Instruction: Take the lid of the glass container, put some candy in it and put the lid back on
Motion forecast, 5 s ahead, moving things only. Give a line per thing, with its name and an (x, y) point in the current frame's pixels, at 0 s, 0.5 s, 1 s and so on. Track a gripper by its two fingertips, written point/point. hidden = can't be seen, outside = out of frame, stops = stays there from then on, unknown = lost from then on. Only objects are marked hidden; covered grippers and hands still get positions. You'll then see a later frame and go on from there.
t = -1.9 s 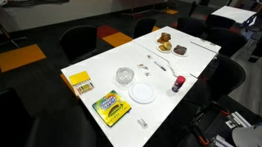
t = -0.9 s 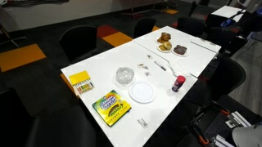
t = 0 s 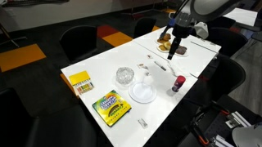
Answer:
gripper: (172, 51)/(169, 58) (154, 53)/(152, 61) (150, 55)/(148, 64) (148, 57)/(147, 65) (139, 60)/(139, 68) (133, 62)/(133, 70) (129, 63)/(130, 71) (127, 64)/(129, 72) (127, 65)/(128, 72) (125, 66)/(127, 74) (124, 68)/(125, 73)

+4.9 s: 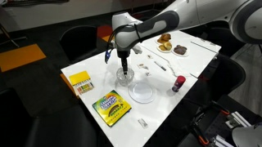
glass lid: (125, 74) (125, 74) (127, 69) (129, 65) (138, 62) (145, 61) (147, 65) stops
gripper: (124, 68)/(126, 74) (124, 69)/(125, 70) (124, 67)/(124, 69) (129, 60)/(129, 61) (139, 56)/(139, 57) (145, 56)/(145, 57) (148, 61)/(148, 62) (148, 60)/(148, 62) (145, 61)/(146, 67) (150, 67)/(152, 75) (154, 65)/(156, 73)

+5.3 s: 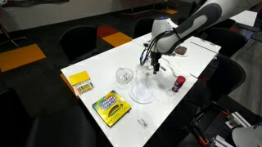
gripper: (152, 65)/(155, 73) (152, 66)/(154, 73) (149, 69)/(152, 76) (146, 70)/(149, 78) (145, 72)/(147, 76) (144, 74)/(144, 74) (142, 72)/(142, 74) (147, 69)/(146, 76) (152, 70)/(149, 78) (155, 68)/(152, 77) (153, 70)/(151, 75)

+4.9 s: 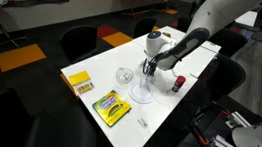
clear-wrapped dark candy: hidden hidden (148, 75) (148, 74) (146, 69) (138, 64) (132, 67) (127, 77) stops
gripper: (154, 70)/(152, 75) (151, 69)/(149, 77) (149, 70)/(147, 76) (148, 73)/(148, 74) (146, 69)/(146, 70) (138, 62)/(138, 62) (129, 67)/(129, 67) (125, 74)/(126, 77) (126, 68)/(129, 75) (126, 62)/(129, 71) (133, 58)/(135, 67)

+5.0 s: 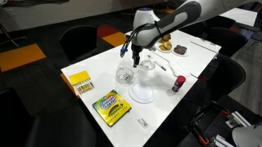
glass lid: (147, 65) (147, 65) (147, 65) (147, 65) (147, 65) (147, 65) (145, 64) (141, 65) (138, 64) (132, 65) (129, 68)
gripper: (133, 58)/(135, 67) (144, 57)/(145, 64) (151, 57)/(151, 64) (151, 58)/(151, 66) (150, 59)/(150, 66) (149, 60)/(149, 63) (147, 59)/(147, 61) (143, 61)/(143, 62) (139, 60)/(139, 61) (134, 59)/(134, 60) (129, 64)/(129, 66)

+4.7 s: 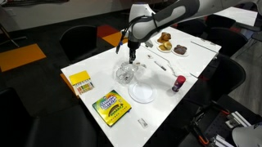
glass lid: (130, 67) (127, 70) (126, 72) stops
gripper: (130, 62)/(131, 63) (127, 66)/(128, 67) (126, 67)/(126, 68) (127, 67)/(127, 69) (128, 67)/(128, 68) (126, 68)/(127, 70) (126, 68)/(126, 70) (124, 64)/(126, 69) (119, 63)/(125, 71) (114, 68)/(121, 76) (113, 81)/(117, 85)

